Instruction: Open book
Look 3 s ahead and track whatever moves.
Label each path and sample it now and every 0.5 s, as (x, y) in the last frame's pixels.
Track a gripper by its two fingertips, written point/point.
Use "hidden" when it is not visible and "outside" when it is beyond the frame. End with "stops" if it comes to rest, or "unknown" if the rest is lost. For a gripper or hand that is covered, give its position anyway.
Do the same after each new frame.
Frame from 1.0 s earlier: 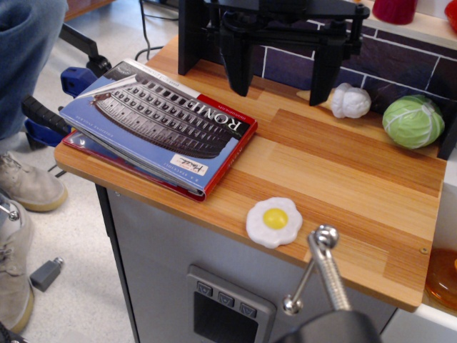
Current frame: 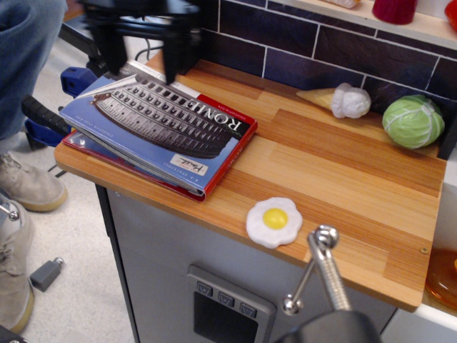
blue and red Rome book: (159, 130) (159, 130) (159, 130) (159, 130) (160, 127) (170, 128) (180, 129)
black robot gripper: (115, 74)/(171, 82) (82, 93)/(129, 104) (69, 92)/(109, 106) (71, 101)/(113, 111) (77, 85)/(124, 90) (169, 90)/(227, 83) (261, 94)/(331, 75)

